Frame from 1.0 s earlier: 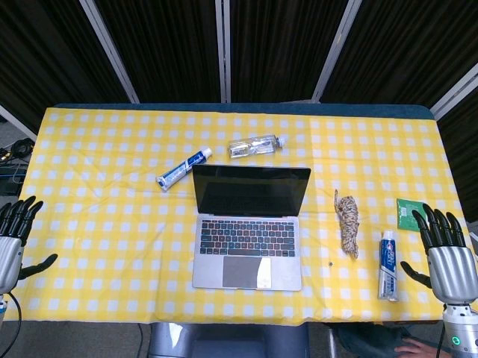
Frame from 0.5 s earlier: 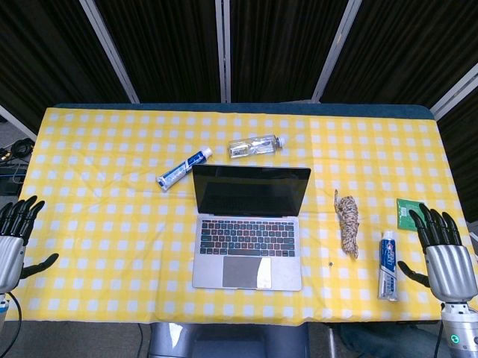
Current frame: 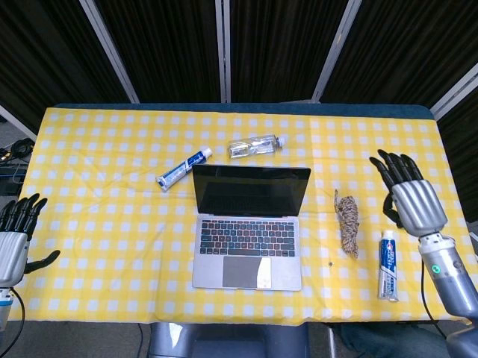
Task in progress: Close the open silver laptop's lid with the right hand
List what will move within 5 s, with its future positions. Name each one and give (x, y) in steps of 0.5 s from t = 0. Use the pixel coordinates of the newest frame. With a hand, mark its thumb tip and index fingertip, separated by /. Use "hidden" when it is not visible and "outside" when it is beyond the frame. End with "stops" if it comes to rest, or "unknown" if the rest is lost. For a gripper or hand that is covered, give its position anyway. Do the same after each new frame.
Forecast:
silver laptop: (249, 227) (249, 227) (249, 227) (249, 227) (248, 236) (245, 248) (244, 254) stops
right robot hand: (386, 208)/(370, 158) (315, 174)/(293, 133) (294, 179)/(274, 145) (289, 186)/(270, 162) (287, 200)/(265, 178) (281, 230)/(255, 210) (278, 260)/(251, 245) (284, 274)/(258, 264) (291, 275)/(267, 266) (313, 254)/(290, 227) (377, 250)/(376, 198)

